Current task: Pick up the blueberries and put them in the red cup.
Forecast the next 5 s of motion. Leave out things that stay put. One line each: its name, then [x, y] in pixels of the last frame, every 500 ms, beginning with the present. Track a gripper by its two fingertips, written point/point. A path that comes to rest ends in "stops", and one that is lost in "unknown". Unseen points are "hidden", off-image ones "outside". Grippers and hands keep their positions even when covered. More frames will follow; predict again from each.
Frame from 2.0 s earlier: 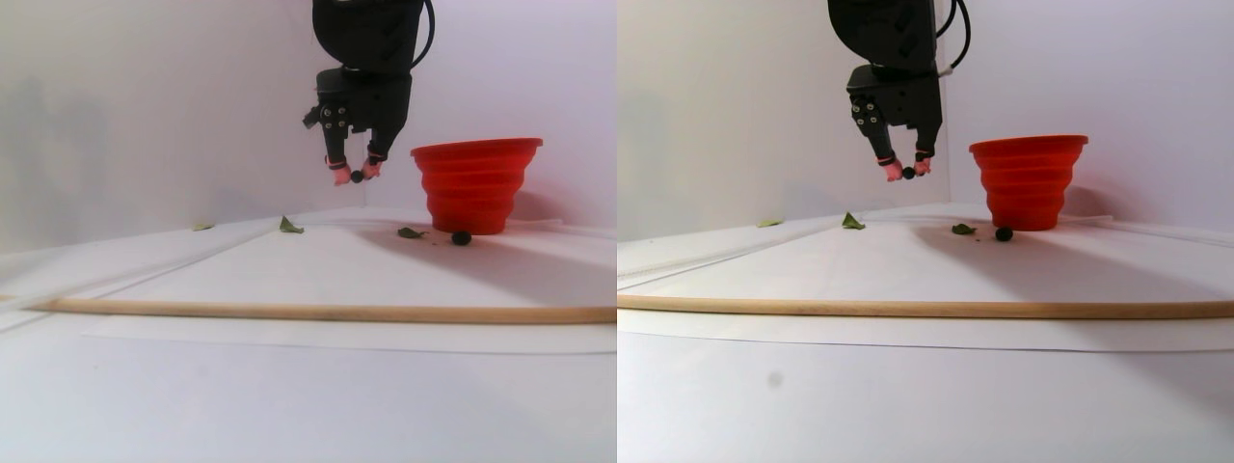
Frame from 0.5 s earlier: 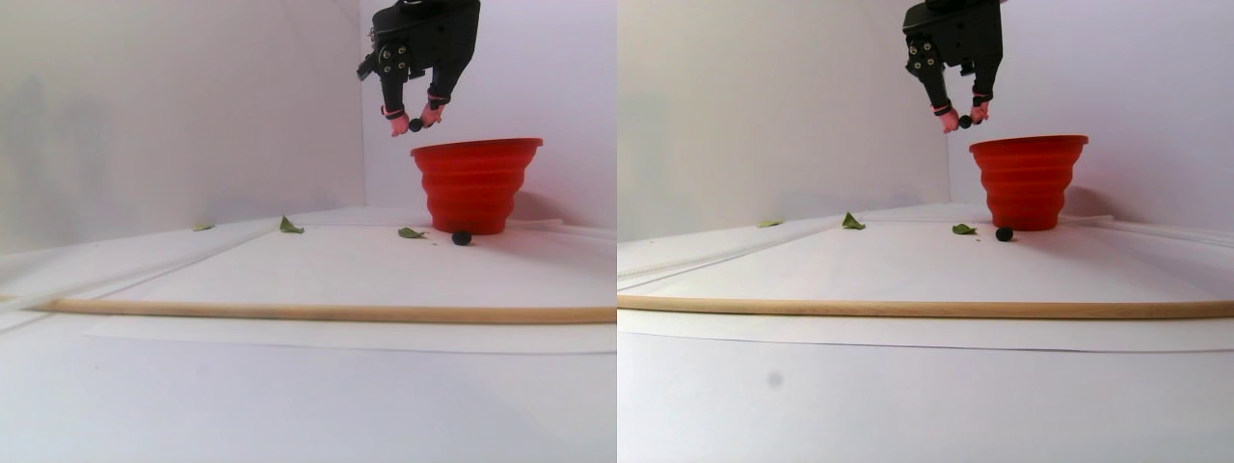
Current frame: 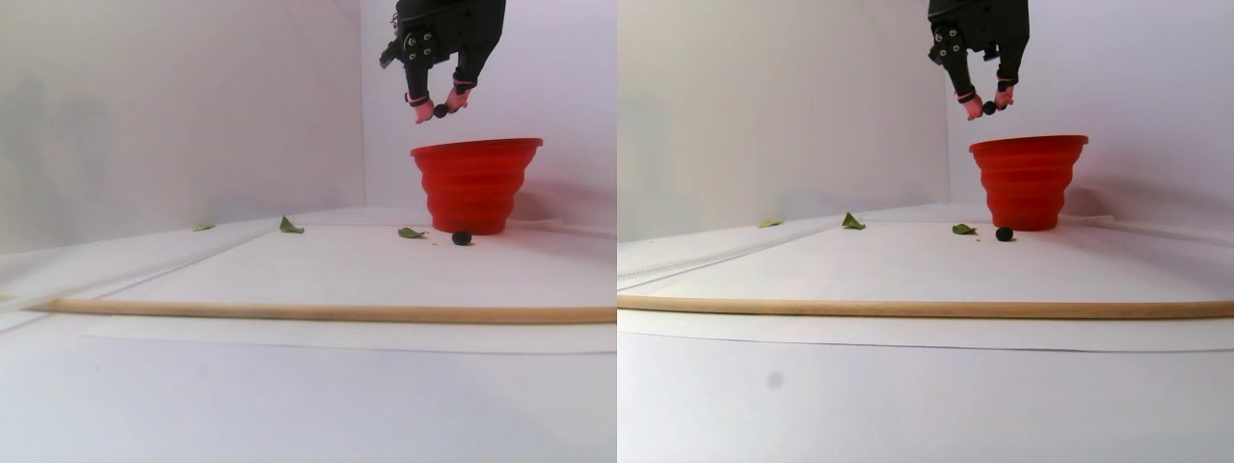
blueberry: [440, 110] [458, 111] [472, 112] hidden hidden hidden hidden hidden hidden hidden hidden
black gripper with pink tips: [428, 118]/[451, 108] [446, 119]/[469, 109] [461, 120]/[485, 110] [460, 122]/[489, 110] [458, 121]/[492, 106] [455, 121]/[493, 105] [451, 129]/[492, 114] [444, 147]/[488, 135] [442, 169]/[487, 158] [443, 194]/[488, 184] [444, 214]/[488, 205]

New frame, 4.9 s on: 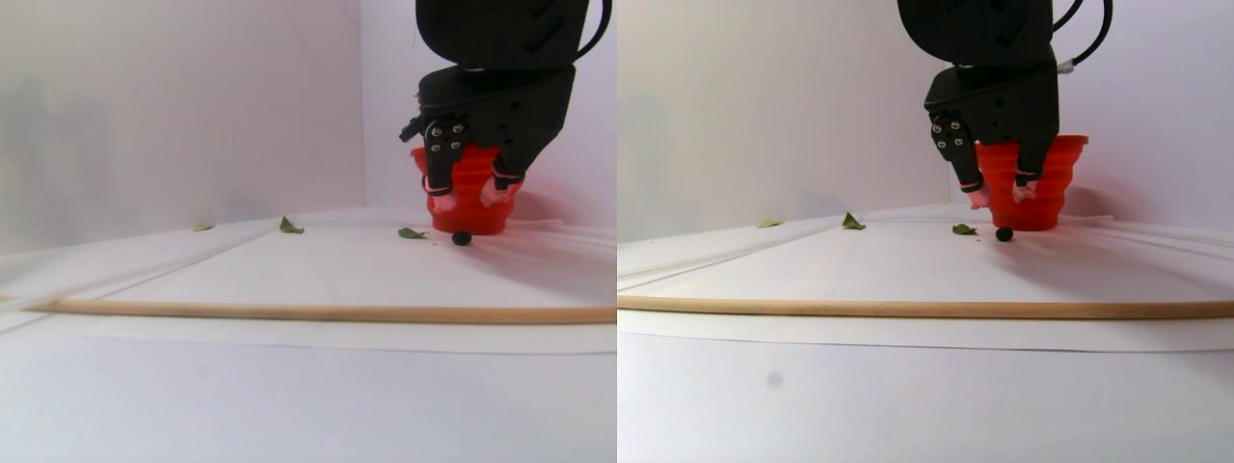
black gripper with pink tips: [443, 212]/[488, 203] [446, 222]/[490, 216] [447, 230]/[489, 225] [445, 231]/[487, 228] [443, 231]/[486, 228] [438, 218]/[478, 214] [438, 235]/[482, 231] stops

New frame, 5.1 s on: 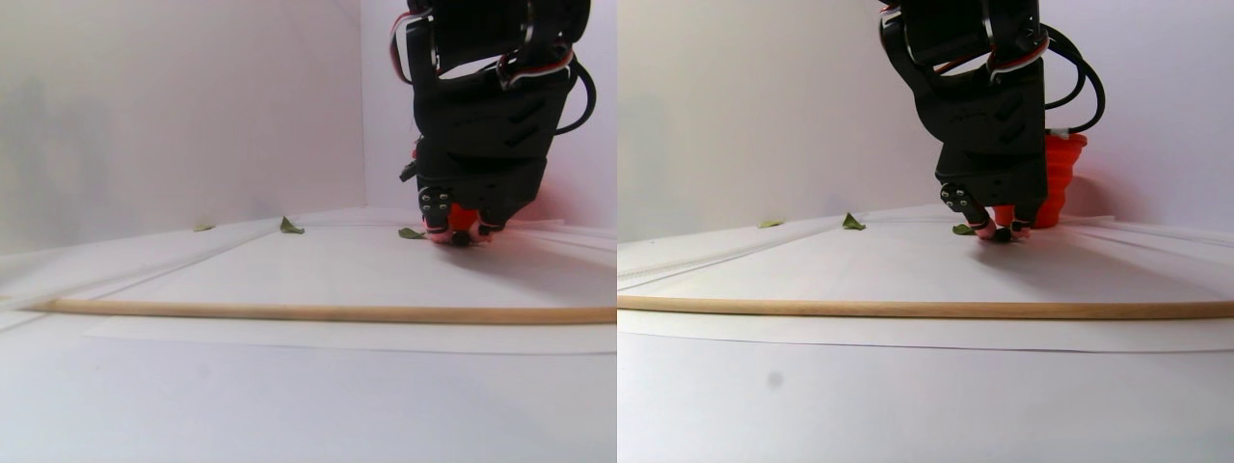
blueberry: [461, 237] [461, 233] [457, 212] [451, 186] [446, 159] [441, 136] [436, 116] [448, 109] [460, 114] [467, 120] hidden
black gripper with pink tips: [443, 239]/[476, 235] [443, 235]/[476, 231] [442, 216]/[472, 210] [436, 190]/[467, 184] [431, 164]/[461, 157] [425, 142]/[456, 134] [420, 122]/[449, 114] [432, 115]/[461, 106] [446, 121]/[474, 113] [453, 125]/[480, 119] [450, 129]/[483, 122]

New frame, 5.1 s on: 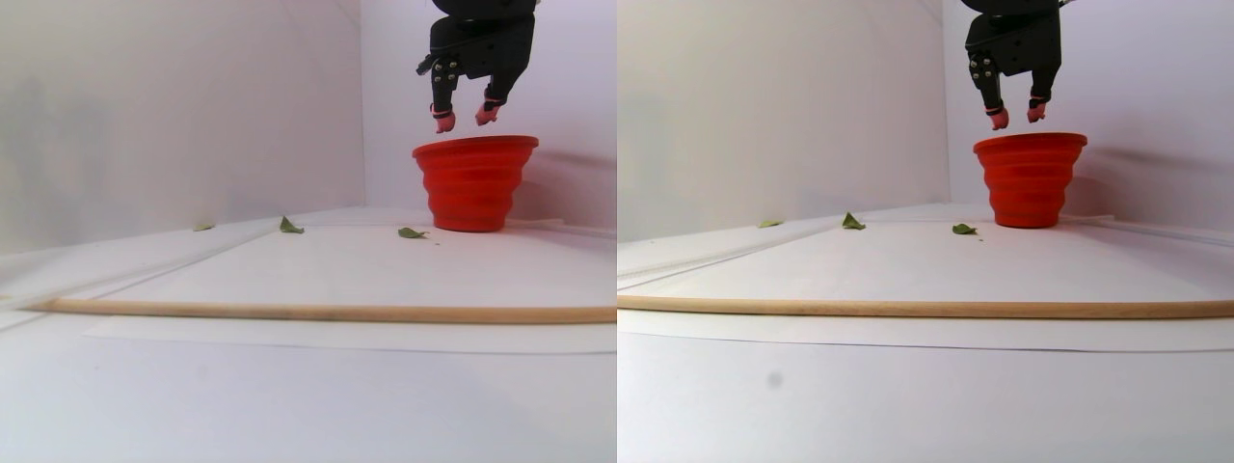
black gripper with pink tips: [447, 129]/[484, 122] [435, 118]/[470, 112] [420, 106]/[455, 100] [403, 95]/[440, 89] [388, 77]/[422, 75] [378, 62]/[411, 62] outside outside outside outside outside

